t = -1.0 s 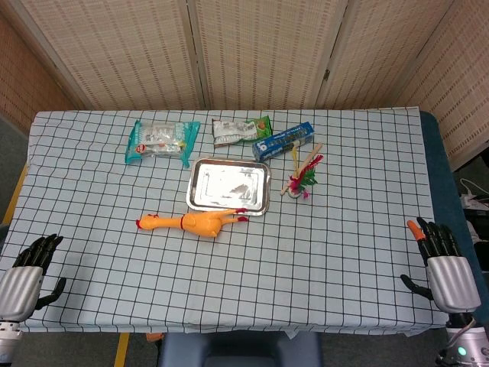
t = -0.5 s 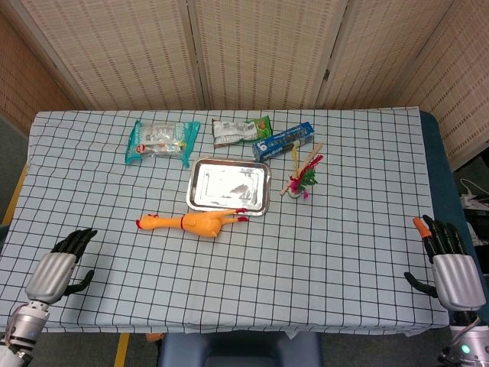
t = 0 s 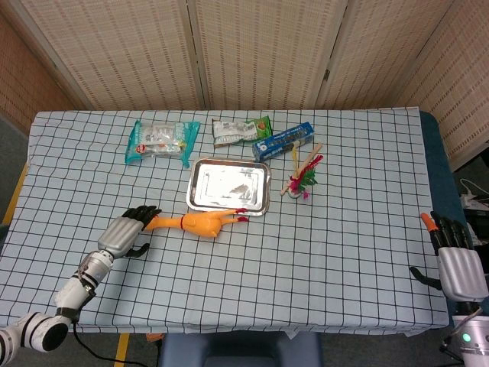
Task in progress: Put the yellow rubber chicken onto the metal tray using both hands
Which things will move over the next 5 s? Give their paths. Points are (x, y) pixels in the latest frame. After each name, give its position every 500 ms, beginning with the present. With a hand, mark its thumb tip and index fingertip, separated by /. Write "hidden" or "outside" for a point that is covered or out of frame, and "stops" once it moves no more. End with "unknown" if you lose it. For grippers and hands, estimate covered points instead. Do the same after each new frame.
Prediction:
left robot hand: (148, 244)/(161, 210) (170, 236)/(184, 204) (178, 227)/(183, 217) (175, 224)/(180, 213) (176, 222)/(181, 211) (176, 222)/(182, 210) (176, 223)/(181, 212) (174, 221)/(178, 211) (172, 220)/(177, 209) (174, 220)/(179, 210) (170, 219)/(174, 209)
right robot hand: (410, 268)/(423, 214) (421, 261)/(436, 208) (416, 260)/(430, 205) (370, 253)/(373, 196) (292, 238)/(277, 181) (241, 243)/(225, 194) (230, 237)/(218, 208) (227, 236)/(215, 203) (224, 238)/(209, 189) (220, 237)/(210, 202) (230, 235)/(216, 188)

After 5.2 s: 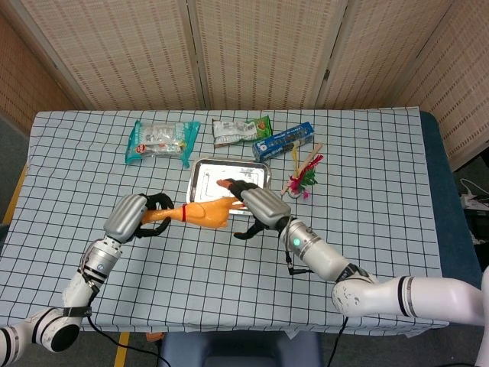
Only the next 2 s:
yellow rubber chicken: (198, 213) (211, 201) (221, 188) (226, 184) (231, 184)
metal tray: (228, 187) (228, 187) (230, 187) (235, 187) (241, 187)
left robot hand: (169, 219)/(172, 208) (182, 205)/(185, 195) (195, 193)/(197, 182) (201, 193)/(204, 172) (205, 199)/(211, 161)
right robot hand: (234, 235)/(218, 182) (290, 206)/(281, 147) (317, 189)/(314, 131) (326, 188)/(325, 130) (334, 195)/(333, 135)

